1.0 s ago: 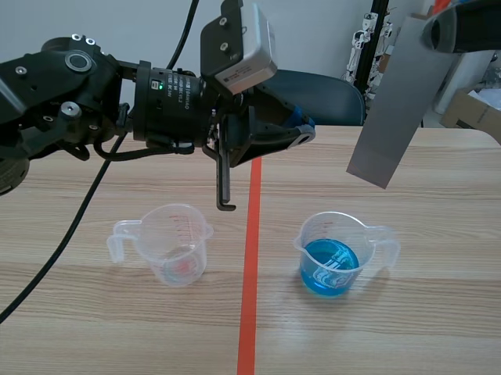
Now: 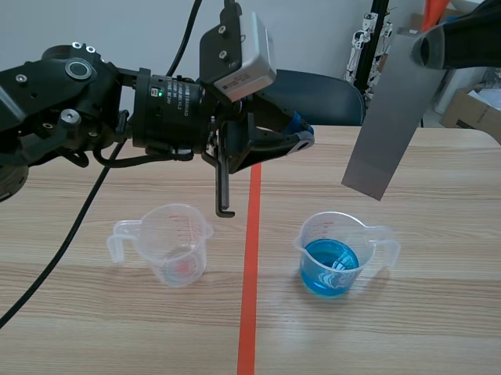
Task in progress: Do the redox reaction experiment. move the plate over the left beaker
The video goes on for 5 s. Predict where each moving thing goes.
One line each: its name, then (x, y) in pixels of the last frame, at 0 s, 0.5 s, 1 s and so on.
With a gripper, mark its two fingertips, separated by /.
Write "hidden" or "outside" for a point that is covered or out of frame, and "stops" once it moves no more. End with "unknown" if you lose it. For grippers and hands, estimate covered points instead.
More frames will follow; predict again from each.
metal plate with red tab: (391, 113) (377, 118) (360, 127) (326, 108) (272, 108) (214, 119) (172, 128) (146, 146) (143, 162) stops
robot's left gripper: (306, 135)/(306, 135) (259, 167)/(259, 167) (169, 177)/(178, 196) (78, 217)/(101, 256) (14, 284)/(84, 323) (8, 331)/(86, 358) (17, 324)/(89, 344) (34, 305)/(104, 338) stops
robot's right gripper: (429, 50)/(429, 49) (411, 56)/(412, 55) (390, 71)/(390, 70) (353, 62)/(353, 62) (283, 54)/(283, 53) (211, 60)/(212, 59) (156, 64)/(158, 63) (141, 108)/(142, 107) (135, 114)/(137, 113) stops

